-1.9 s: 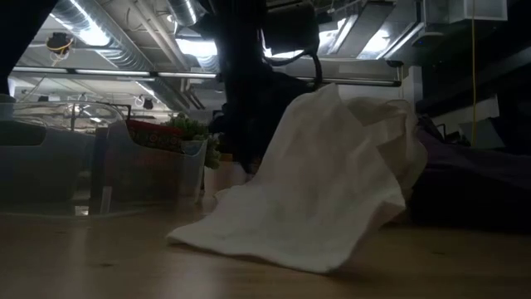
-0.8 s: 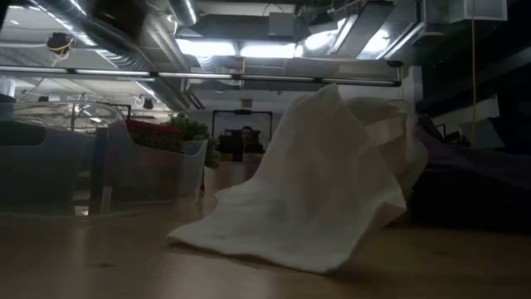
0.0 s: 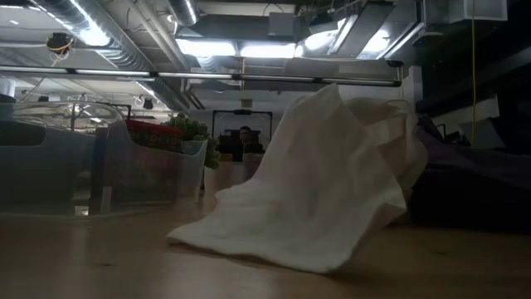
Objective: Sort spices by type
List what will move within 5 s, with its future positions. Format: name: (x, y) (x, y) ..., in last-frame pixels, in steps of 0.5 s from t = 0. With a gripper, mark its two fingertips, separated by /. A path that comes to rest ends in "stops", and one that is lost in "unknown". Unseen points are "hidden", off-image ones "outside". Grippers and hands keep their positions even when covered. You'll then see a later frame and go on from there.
dark spice container: hidden hidden hidden hidden hidden hidden hidden hidden hidden (380, 98) (371, 77)
robot's left gripper: outside outside outside outside outside (171, 41)/(179, 33) (210, 61)/(211, 64) (227, 66)/(228, 69) (230, 66)/(230, 67) (249, 60)/(255, 57) (301, 37)/(311, 29)
robot's right gripper: outside outside outside outside outside/(523, 29) (413, 90)/(414, 91) (380, 134)/(384, 137) (385, 157)/(388, 159) (386, 186)/(388, 183) (361, 151)/(362, 151) (351, 78)/(351, 84)

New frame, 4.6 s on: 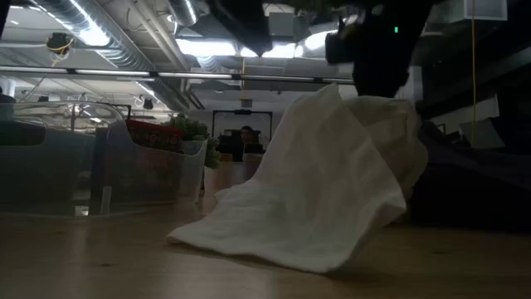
dark spice container: (380, 98) (369, 72) (357, 46) (348, 24) (350, 20) (354, 13) (344, 17) (337, 31) (345, 50) (367, 90) hidden
robot's left gripper: (260, 56)/(267, 53) (310, 33)/(319, 24) (325, 30)/(336, 14) (310, 47)/(317, 33) (301, 52)/(312, 42) (305, 41)/(319, 26) (305, 38)/(320, 22) (319, 20)/outside (295, 18)/outside (257, 10)/outside (258, 8)/outside
robot's right gripper: (354, 135)/(356, 136) (353, 67)/(353, 73) (346, 27)/(342, 38) (335, 4)/(330, 17) outside/(332, 13) outside/(333, 10) outside/(335, 13) (342, 7)/(335, 23) (349, 45)/(346, 54) (371, 101)/(372, 102) (375, 139)/(379, 140)

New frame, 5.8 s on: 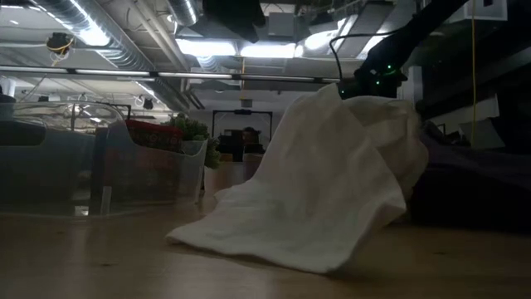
robot's left gripper: (257, 40)/(262, 27) (259, 38)/(265, 24) (258, 38)/(264, 24) (256, 23)/(262, 4) (279, 1)/outside (286, 24)/(295, 3) (287, 27)/(296, 7) (287, 27)/(296, 7) (287, 27)/(297, 7) (287, 26)/(297, 6) (290, 23)/(301, 2)
robot's right gripper: (376, 173)/(381, 173) (387, 167)/(394, 167) (410, 143)/(415, 144) (441, 107)/(445, 114) (481, 139)/(485, 152) (496, 165)/(502, 176) (490, 192)/(496, 198) (495, 214)/(497, 215) (469, 210)/(469, 210) (436, 177)/(436, 177) (402, 112)/(402, 112)

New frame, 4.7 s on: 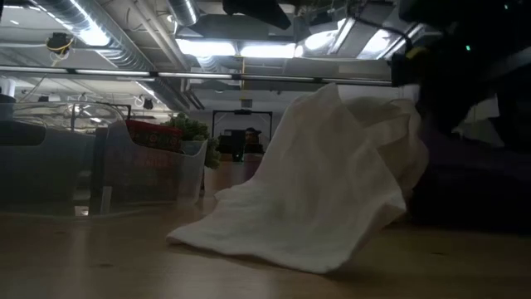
brown spice packet: hidden hidden (390, 41) (390, 37) (387, 38) (382, 48) (373, 68) (366, 80) (366, 83) (368, 86) (372, 85)
robot's left gripper: (288, 26)/(298, 5) (316, 8)/outside outside/(379, 14) (377, 28)/(386, 44) (380, 36)/(382, 38) (383, 35)/(384, 35) (366, 70)/(367, 69) (365, 75)/(367, 75) (366, 77)/(367, 76) (371, 71)/(373, 70) (356, 87)/(358, 86)
robot's right gripper: (421, 155)/(421, 156) (394, 85)/(394, 86) (404, 50)/(404, 52) (406, 33)/(405, 35) (403, 29)/(402, 32) (405, 25)/(402, 36) (450, 37)/(426, 62) (452, 2)/(419, 32) (424, 6)/(399, 25) (393, 70)/(375, 75) (396, 50)/(377, 59)

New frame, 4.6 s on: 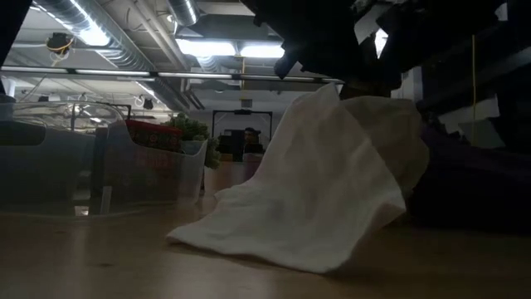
brown spice packet: (368, 86) (373, 85) (377, 83) (382, 81) (387, 75) (392, 73) (433, 56) (485, 29) hidden hidden hidden
robot's left gripper: (371, 72)/(373, 71) (358, 85)/(360, 84) (361, 82)/(363, 81) (383, 57)/(385, 55) (388, 51)/(391, 48) (388, 50)/(391, 48) (386, 25)/(389, 21) outside outside outside outside
robot's right gripper: (393, 74)/(374, 79) (398, 49)/(379, 59) (421, 67)/(397, 75) (413, 70)/(389, 76) (410, 60)/(395, 66) (413, 62)/(408, 65) (454, 62)/(449, 65) outside outside outside outside

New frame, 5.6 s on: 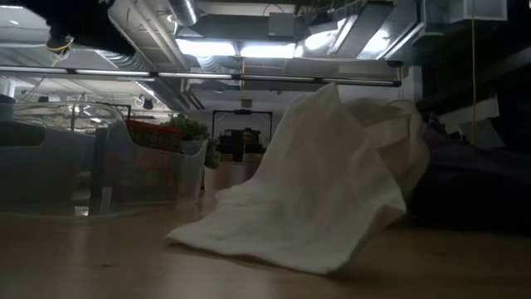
robot's left gripper: (135, 50)/(137, 49) (122, 85)/(123, 84) (125, 64)/(128, 63) (147, 54)/(149, 52) (185, 30)/(184, 26) (166, 61)/(164, 58) (148, 70)/(146, 67) (149, 73)/(147, 70) (145, 95)/(143, 93) (142, 107)/(139, 105) (142, 107)/(139, 106)
robot's right gripper: outside outside outside outside outside outside outside (444, 43)/(431, 60) (425, 84)/(416, 96) (423, 105)/(413, 112) (424, 101)/(412, 107)

